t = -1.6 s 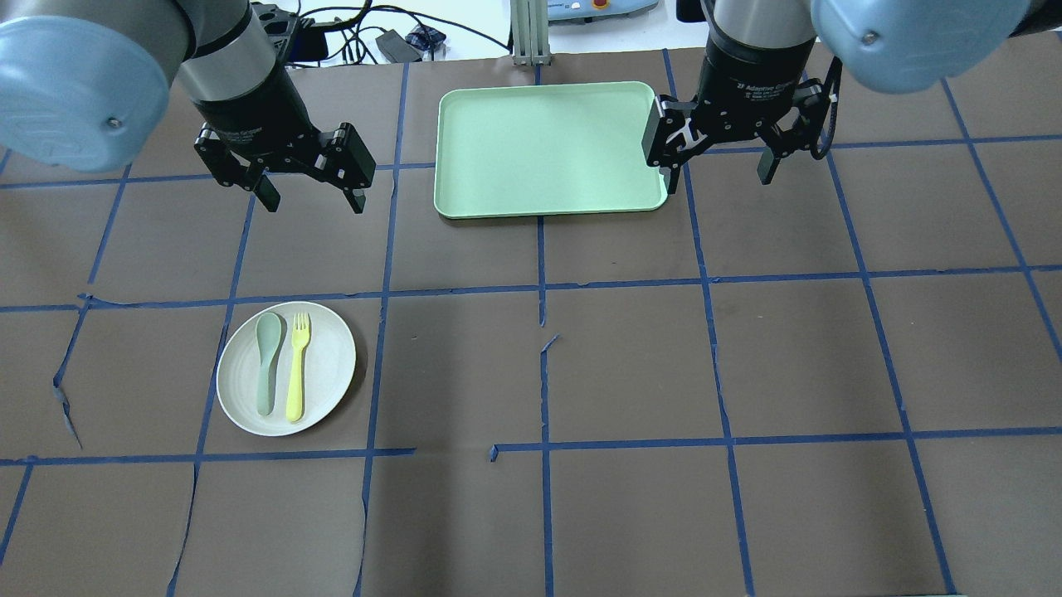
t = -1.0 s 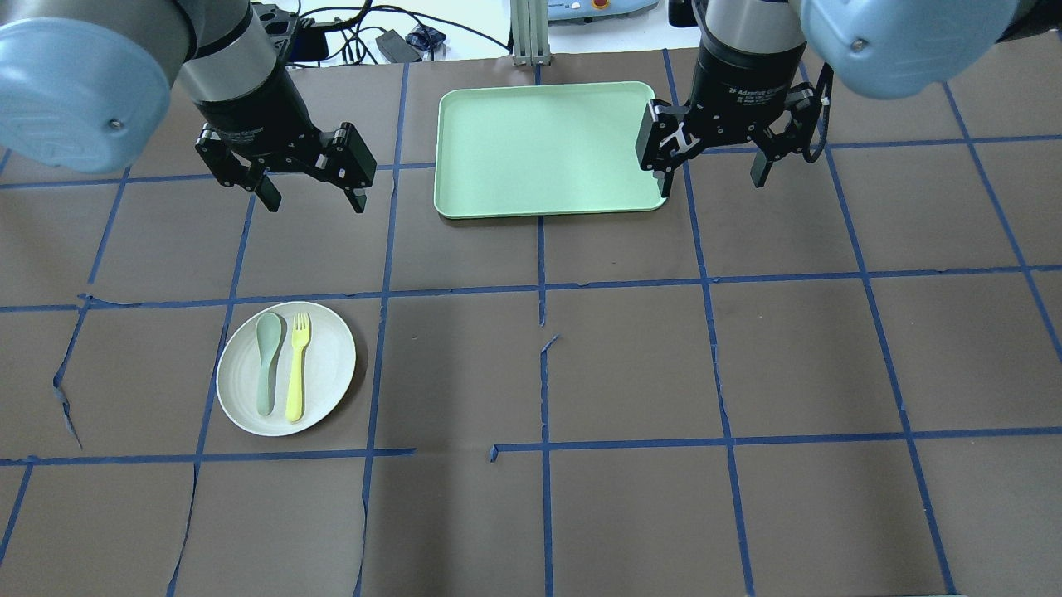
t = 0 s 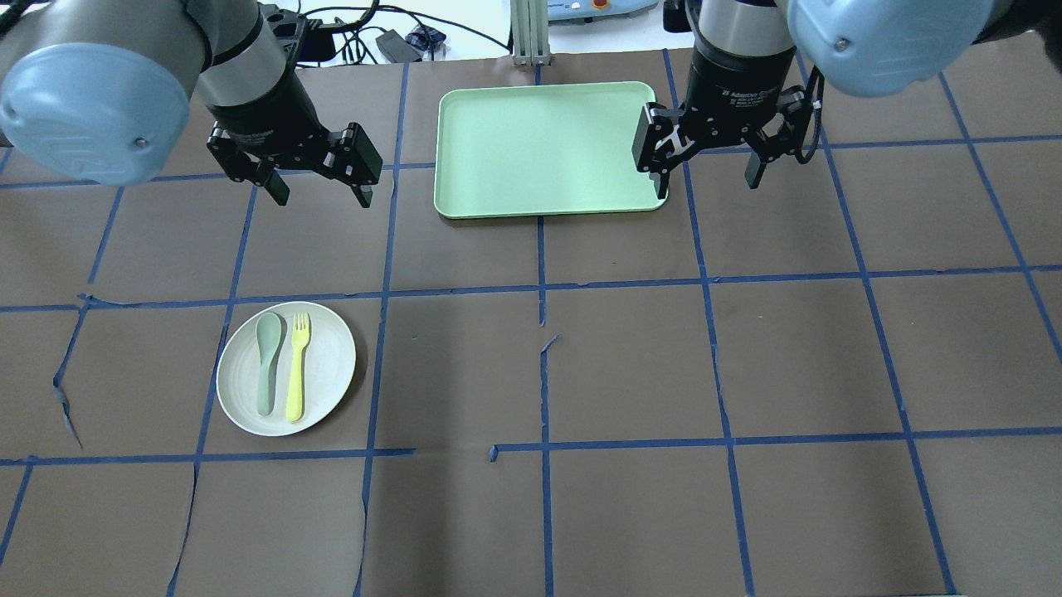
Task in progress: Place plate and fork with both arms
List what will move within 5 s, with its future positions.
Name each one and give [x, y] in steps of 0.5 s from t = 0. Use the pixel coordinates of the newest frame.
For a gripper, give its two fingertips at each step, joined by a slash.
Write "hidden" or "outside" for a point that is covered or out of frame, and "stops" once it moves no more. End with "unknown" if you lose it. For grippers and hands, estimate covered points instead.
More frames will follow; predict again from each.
robot's left gripper: [290, 202]/[367, 203] [285, 196]/[362, 197] [278, 194]/[357, 193] [199, 201]/[275, 190] [137, 259]/[208, 241] [167, 318]/[226, 304] [187, 361]/[234, 349] [205, 381]/[245, 372] [201, 386]/[238, 380] [222, 388]/[230, 387] [216, 375]/[221, 374]

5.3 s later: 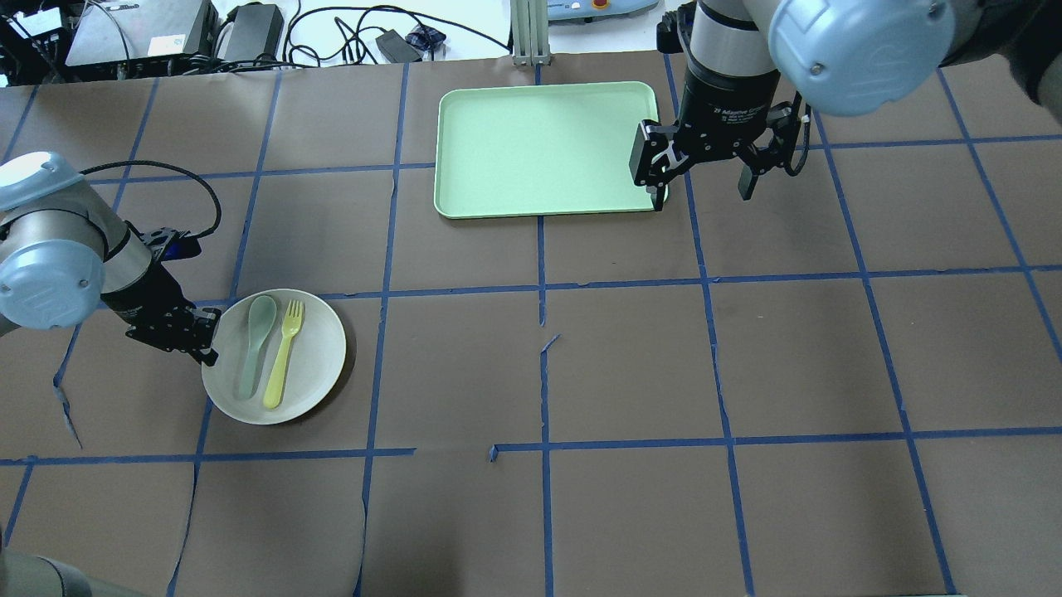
white round plate: [274, 357] [280, 337] [311, 298] [383, 226] [438, 167] [479, 133] [519, 134] [541, 139] [548, 147] stops
yellow fork: [284, 353] [297, 336] [332, 297] [402, 223] [455, 163] [494, 131] [530, 134] [552, 137] [560, 148] stops
pale green spoon: [256, 343] [280, 329] [316, 294] [384, 225] [436, 168] [477, 138] [516, 139] [538, 142] [545, 152] stops
robot's left gripper: [210, 362]/[213, 361] [212, 348]/[214, 348] [232, 317]/[235, 317] [315, 255]/[317, 254] [381, 200]/[383, 198] [423, 160]/[426, 158] [465, 158]/[467, 157] [486, 162]/[488, 161] [492, 169]/[494, 167] [478, 165]/[505, 151] [396, 162]/[450, 148]
robot's right gripper: [660, 204]/[740, 195] [663, 204]/[743, 193] [665, 201]/[745, 190] [671, 201]/[751, 190] [674, 203]/[754, 191] [674, 202]/[755, 190] [674, 204]/[755, 192] [674, 205]/[754, 193] [673, 203]/[754, 191] [673, 192]/[753, 181] [648, 162]/[721, 153]

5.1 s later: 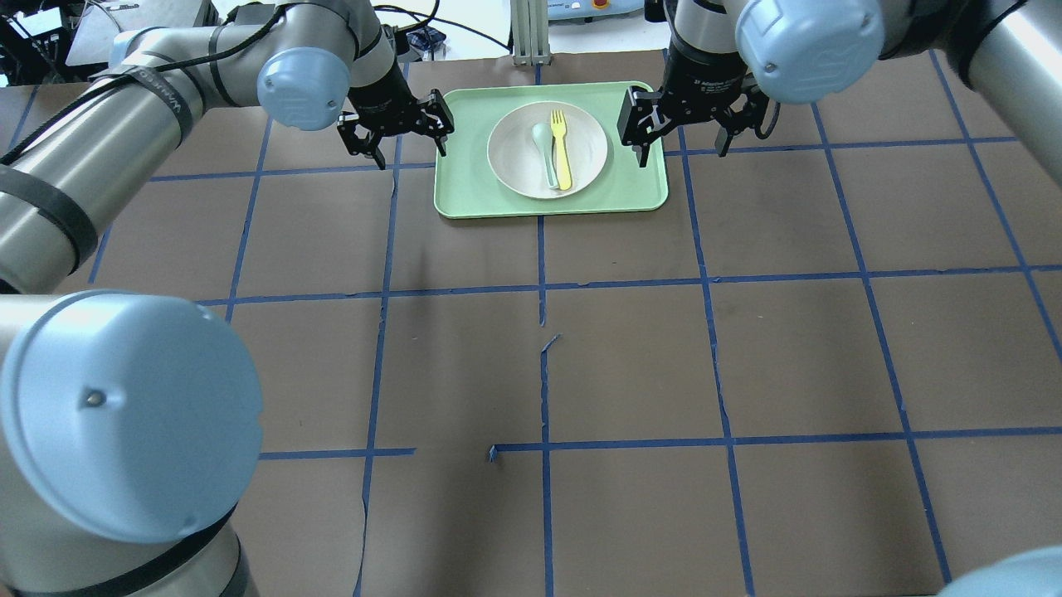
robot's left gripper: [384, 166]/[439, 153] [293, 190]/[357, 187] [243, 217]/[313, 215] [234, 234]/[306, 231] [241, 248]/[311, 245] [243, 249]/[313, 246] stops
robot's right gripper: [644, 160]/[715, 152] [609, 158]/[673, 152] [578, 149]/[626, 147] [562, 132]/[600, 131] [558, 133]/[582, 133] [556, 144]/[581, 144] [558, 151]/[582, 151] [552, 155]/[577, 155] [552, 155]/[576, 155] [556, 155]/[582, 154] [555, 151]/[584, 150]

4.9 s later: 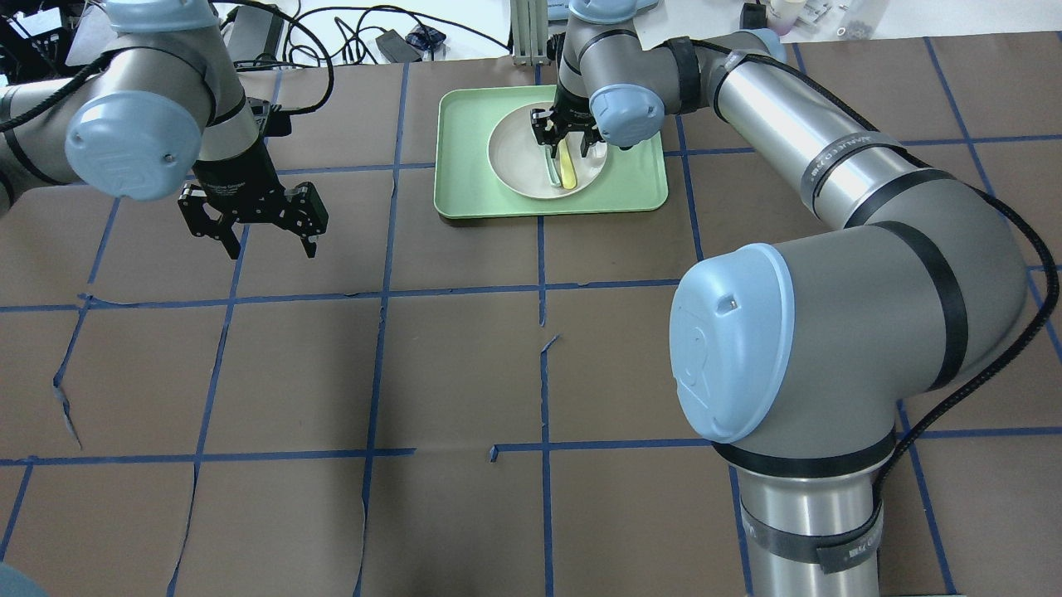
yellow fork: [564, 151] [564, 151] [564, 151] [564, 151] [566, 150] [569, 146] [571, 128] [608, 122] [625, 140] [617, 151] [612, 158]
robot's left gripper: [240, 255]/[310, 253] [240, 255]/[310, 253] [241, 256]/[310, 254] [239, 254]/[309, 253] [236, 253]/[306, 254] [234, 253]/[304, 253] [219, 252]/[289, 251] stops
robot's right gripper: [556, 151]/[584, 151] [555, 152]/[584, 151] [558, 152]/[586, 150] [558, 156]/[587, 154] [559, 161]/[584, 160] [570, 157]/[575, 157] [569, 139]/[574, 139] [611, 131]/[616, 131] [623, 148]/[628, 148] [622, 155]/[628, 155] [622, 145]/[658, 143]

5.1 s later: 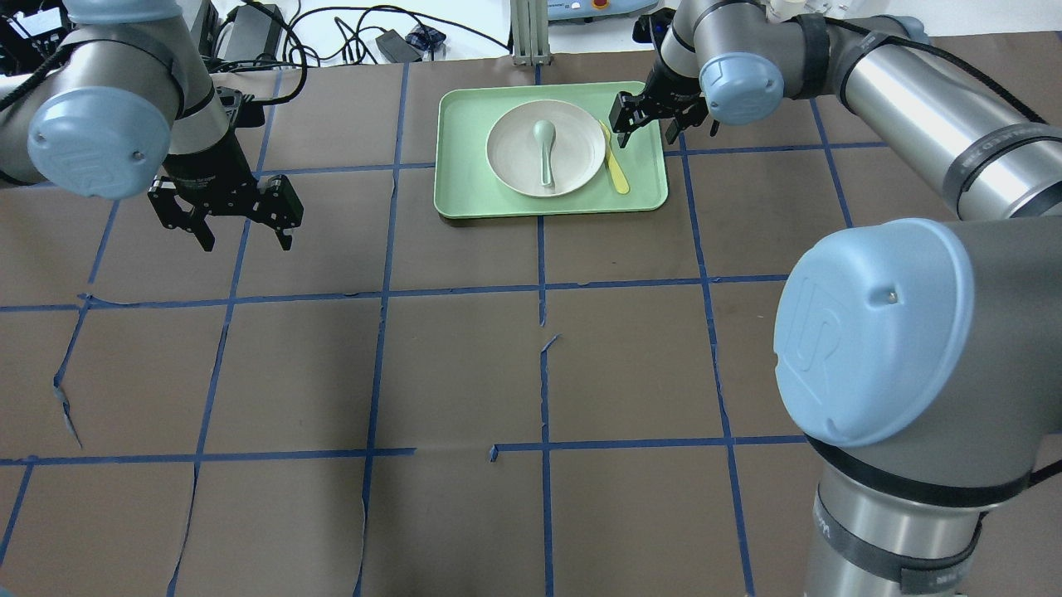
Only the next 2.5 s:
robot's left gripper: [215, 247]/[286, 246] [207, 232]/[281, 231] [185, 207]/[263, 205] [222, 203]/[299, 194] [233, 196]/[313, 189] [252, 192]/[334, 189]
robot's right gripper: [624, 143]/[666, 140] [664, 153]/[725, 144] [717, 149]/[789, 134] [725, 162]/[805, 148] [714, 179]/[793, 167] [712, 180]/[792, 168]

